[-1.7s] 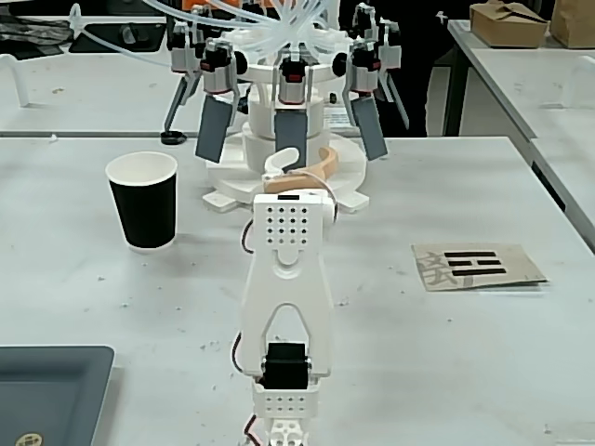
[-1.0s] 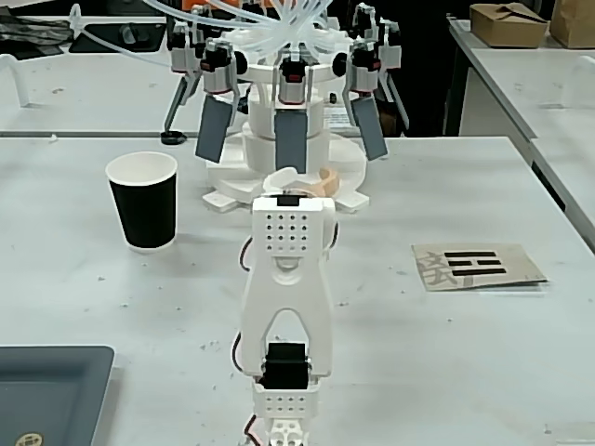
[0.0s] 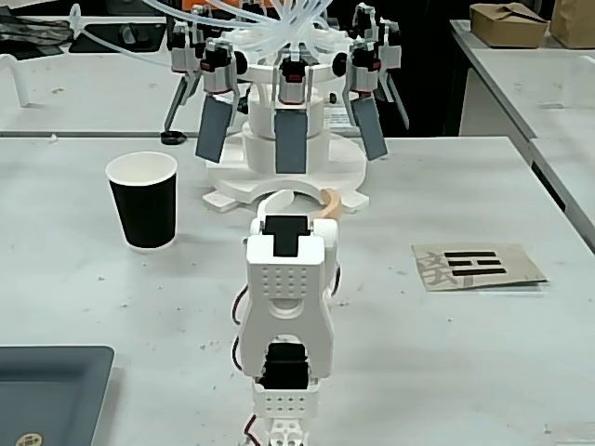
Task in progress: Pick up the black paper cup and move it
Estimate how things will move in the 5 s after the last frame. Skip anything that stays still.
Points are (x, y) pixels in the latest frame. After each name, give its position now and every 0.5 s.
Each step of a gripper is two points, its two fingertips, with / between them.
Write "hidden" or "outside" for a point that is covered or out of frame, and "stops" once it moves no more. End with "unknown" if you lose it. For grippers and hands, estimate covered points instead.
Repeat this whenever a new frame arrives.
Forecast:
white and tan robot gripper: (288, 194)/(325, 193) (231, 216)/(291, 206) (168, 237)/(258, 210) (118, 246)/(233, 201) (103, 235)/(218, 190) (93, 221)/(204, 181) (85, 210)/(192, 173) (82, 208)/(184, 175) (78, 207)/(175, 176) (84, 201)/(171, 177) (97, 195)/(171, 177)

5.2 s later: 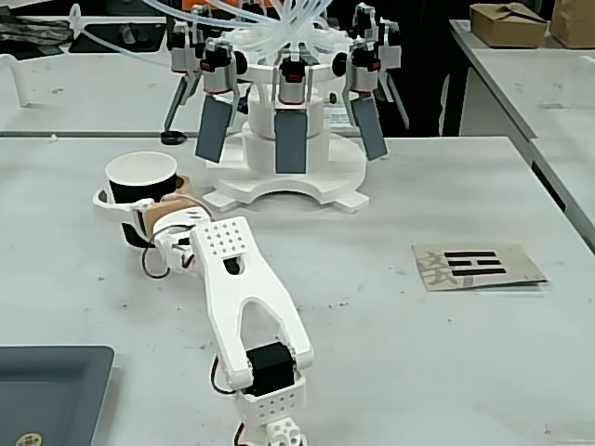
black paper cup: (144, 201) (145, 200) (152, 198) (154, 180) (172, 180) (190, 179) (220, 188) (254, 198) (287, 209) (296, 199) (297, 185)
white and tan robot gripper: (102, 193)/(171, 177) (119, 184)/(169, 176) (136, 178)/(169, 175) (136, 161)/(169, 157) (154, 160)/(188, 157) (173, 160)/(206, 156) (206, 168)/(240, 166) (242, 179)/(278, 178) (278, 190)/(316, 190) (287, 180)/(324, 180) (288, 167)/(324, 166)

